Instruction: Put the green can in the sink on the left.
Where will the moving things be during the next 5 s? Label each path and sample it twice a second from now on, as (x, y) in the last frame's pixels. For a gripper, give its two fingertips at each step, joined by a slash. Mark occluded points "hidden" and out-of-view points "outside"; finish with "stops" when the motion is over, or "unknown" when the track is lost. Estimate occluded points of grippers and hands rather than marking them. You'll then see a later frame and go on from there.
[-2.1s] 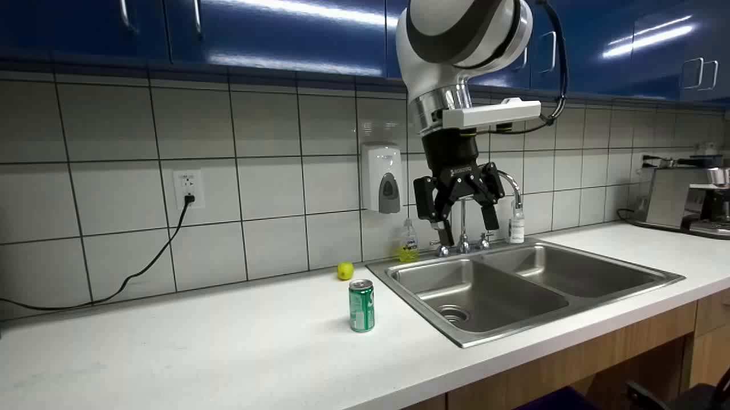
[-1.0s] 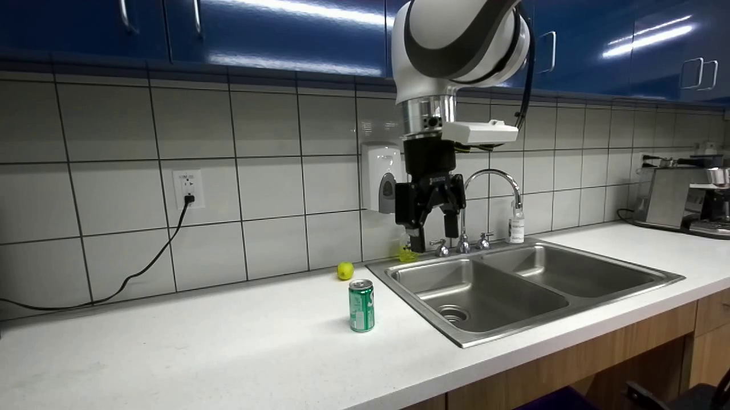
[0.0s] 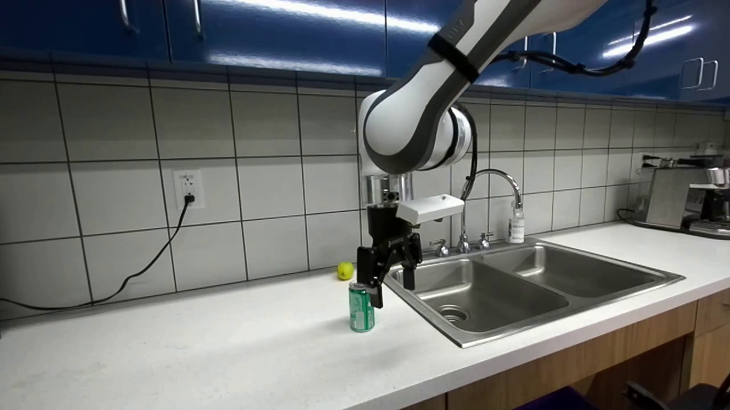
green soda can: (362, 306) (362, 306) (362, 306) (362, 306) (362, 306) (362, 306) (362, 306) (363, 305) (365, 304) (366, 296) (366, 286)
gripper: (407, 287)/(380, 304) (397, 295)/(371, 312) (389, 293)/(363, 307) (382, 291)/(355, 304) (376, 288)/(349, 300) (372, 290)/(346, 302) (375, 289)/(349, 302) (376, 292)/(353, 304) (373, 296)/(356, 305) (371, 290)/(352, 298) (375, 280)/(356, 287)

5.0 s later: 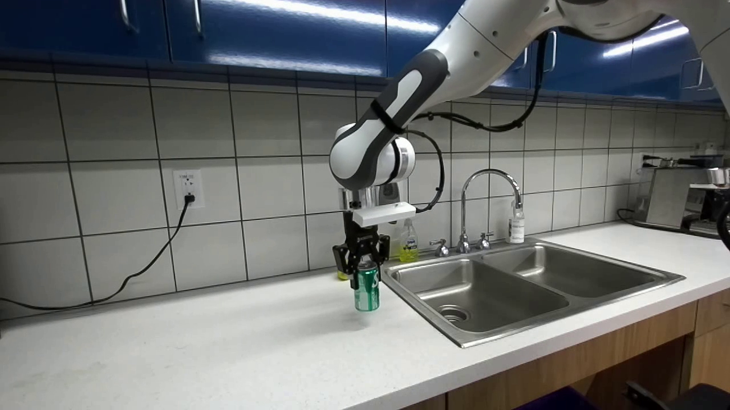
green soda can: (366, 286) (395, 281) (427, 276) (455, 274) (474, 275) (479, 286) (477, 302) (479, 314) (479, 315) stops
gripper: (375, 280)/(356, 287) (403, 277)/(384, 283) (436, 272)/(416, 277) (467, 271)/(446, 275) (486, 272)/(465, 275) (489, 282)/(468, 285) (487, 299)/(467, 302) (490, 314)/(469, 316) (489, 315)/(468, 317) (489, 317)/(469, 319) (493, 312)/(463, 314)

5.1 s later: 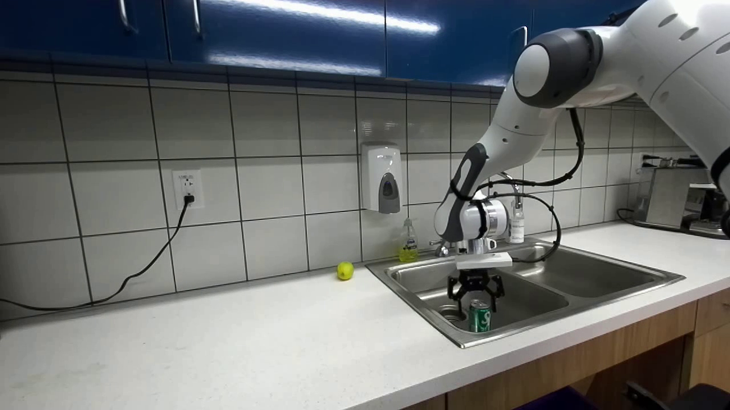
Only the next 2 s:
gripper: (492, 310)/(462, 313) (486, 288)/(456, 290) (485, 277)/(456, 283) (487, 281)/(456, 287) (501, 288)/(465, 295)

